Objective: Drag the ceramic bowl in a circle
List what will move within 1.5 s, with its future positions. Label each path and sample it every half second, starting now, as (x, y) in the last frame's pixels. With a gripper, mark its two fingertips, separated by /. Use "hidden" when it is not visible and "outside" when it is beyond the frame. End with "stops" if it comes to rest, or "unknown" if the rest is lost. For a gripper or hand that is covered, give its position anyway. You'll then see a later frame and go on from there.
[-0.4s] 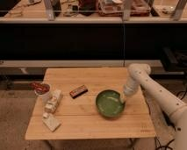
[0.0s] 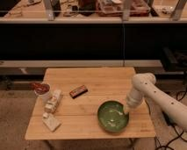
green ceramic bowl: (113, 116) (96, 126) (82, 114) (92, 105)
robot's right gripper: (127, 113)/(126, 113) (109, 116)/(109, 117) (94, 104)/(93, 105) (103, 97)/(102, 97)

